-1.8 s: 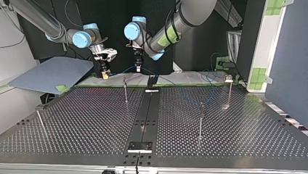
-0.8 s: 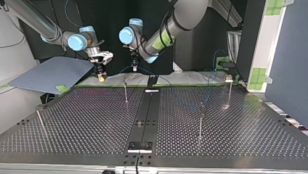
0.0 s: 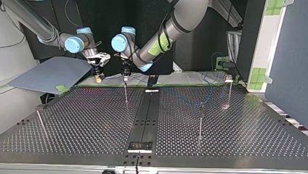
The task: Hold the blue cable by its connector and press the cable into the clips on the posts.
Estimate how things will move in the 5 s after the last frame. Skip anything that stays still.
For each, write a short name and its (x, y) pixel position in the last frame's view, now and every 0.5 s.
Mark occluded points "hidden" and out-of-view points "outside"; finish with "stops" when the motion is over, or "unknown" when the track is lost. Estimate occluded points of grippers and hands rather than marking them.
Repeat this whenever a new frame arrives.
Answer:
blue cable: (172, 90) (172, 91) (172, 92) (172, 92) (171, 93) (171, 94) (169, 97) (169, 98) (168, 99) (168, 100) (167, 102)
robot's left gripper: (126, 80) (125, 80) (127, 80) (130, 81) (132, 84) (133, 84) (130, 89) (132, 92) (136, 93) (137, 95) (136, 97)
robot's right gripper: (101, 78) (98, 81) (98, 81) (99, 81) (99, 82) (99, 84) (99, 85) (98, 86) (99, 88) (98, 91) (97, 93)

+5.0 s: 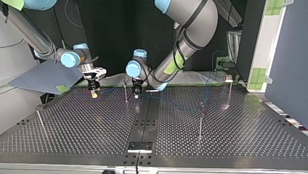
blue cable: (167, 102) (167, 101) (169, 97) (170, 95) stops
robot's left gripper: (136, 97) (138, 96) (140, 93) (131, 84) (133, 77) (130, 77) (130, 78) (130, 78) (127, 78) stops

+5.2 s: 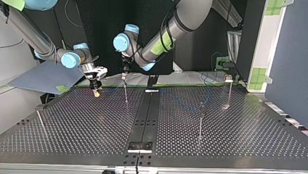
robot's left gripper: (125, 77) (125, 75) (123, 73) (129, 74) (132, 72) (138, 70) (145, 64) (154, 56) (161, 48) (168, 40) (168, 40)

